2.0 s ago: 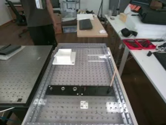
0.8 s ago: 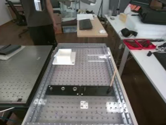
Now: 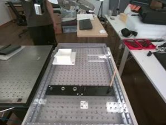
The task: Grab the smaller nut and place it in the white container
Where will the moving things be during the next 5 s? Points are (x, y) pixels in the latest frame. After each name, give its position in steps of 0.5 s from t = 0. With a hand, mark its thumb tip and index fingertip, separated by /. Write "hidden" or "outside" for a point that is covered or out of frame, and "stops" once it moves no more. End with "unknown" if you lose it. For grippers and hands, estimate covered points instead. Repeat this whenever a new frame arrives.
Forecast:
five-fingered robot hand: (68, 8)/(91, 0) (68, 9)/(91, 0) (64, 19)/(89, 6) (58, 33)/(80, 22) (51, 47)/(70, 38) (49, 59)/(64, 51) (47, 70)/(58, 64) (47, 78)/(55, 72) (48, 82)/(54, 77) (49, 85)/(54, 80) (49, 87)/(53, 83)
human hand, black glove on the left: outside outside outside outside (27, 10)/(33, 6) (27, 17)/(32, 13) (27, 23)/(32, 20) (27, 27)/(32, 24) (27, 29)/(32, 26) (28, 31)/(31, 28) (28, 32)/(31, 30)
human hand, bare on the right: (56, 30)/(55, 32) (56, 31)/(55, 33) outside outside outside outside (37, 34)/(40, 36) (36, 34)/(40, 35) stops

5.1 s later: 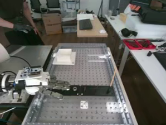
five-fingered robot hand: (49, 88)/(53, 84) (49, 89)/(53, 85) (50, 89)/(53, 87) (50, 90)/(53, 88) (50, 90)/(53, 88) (50, 90)/(53, 88) (50, 90)/(53, 88) (50, 90)/(53, 88) (51, 89)/(54, 87) (52, 85)/(54, 84) (53, 72)/(55, 71)
human hand, black glove on the left: (27, 32)/(31, 30) (28, 33)/(31, 31) (28, 33)/(31, 31) (28, 33)/(31, 32) (28, 33)/(31, 32) (28, 33)/(31, 32) (29, 33)/(31, 32) (29, 33)/(31, 31) (29, 32)/(31, 30) (29, 29)/(32, 27) (31, 23)/(34, 21)

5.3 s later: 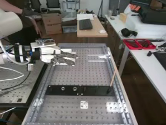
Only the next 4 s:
small silver nut: (54, 64) (57, 58) (62, 50) (63, 49) hidden hidden hidden hidden hidden
five-fingered robot hand: (53, 65)/(56, 64) (56, 58)/(58, 57) (61, 50)/(63, 48) (61, 49)/(64, 47) (62, 50)/(68, 48) (62, 48)/(74, 45) (64, 43)/(80, 38) (67, 37)/(85, 30) (70, 30)/(91, 21)
human hand, bare on the right: (38, 34)/(41, 35) (38, 34)/(41, 35) outside outside outside (54, 27)/(57, 28) outside outside outside

